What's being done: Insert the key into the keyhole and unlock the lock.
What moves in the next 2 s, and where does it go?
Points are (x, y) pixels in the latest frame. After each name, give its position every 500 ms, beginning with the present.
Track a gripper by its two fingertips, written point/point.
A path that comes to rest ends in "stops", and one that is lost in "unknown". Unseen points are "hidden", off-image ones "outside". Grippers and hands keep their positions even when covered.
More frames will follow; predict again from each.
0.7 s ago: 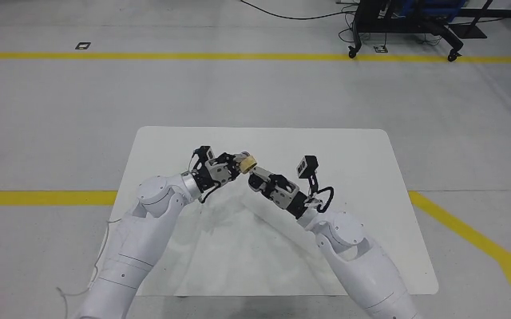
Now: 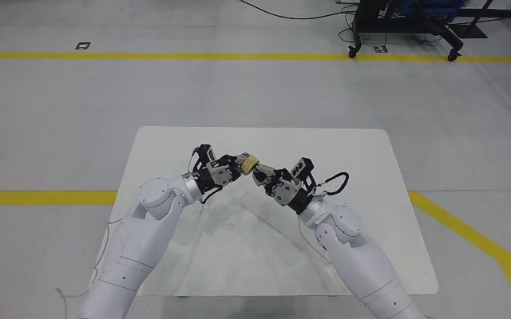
brass padlock: (248, 163) (256, 180) (263, 197) (268, 205) (263, 203)
small silver key: (256, 168) (262, 188) (267, 207) (270, 217) (264, 214)
robot's left gripper: (254, 157)/(254, 157) (251, 151)/(251, 151) (255, 165)/(255, 165) (269, 197)/(271, 197) (240, 175)/(264, 165)
robot's right gripper: (255, 166)/(254, 166) (266, 164)/(265, 165) (333, 147)/(298, 174) (350, 149)/(313, 178) (350, 149)/(313, 178)

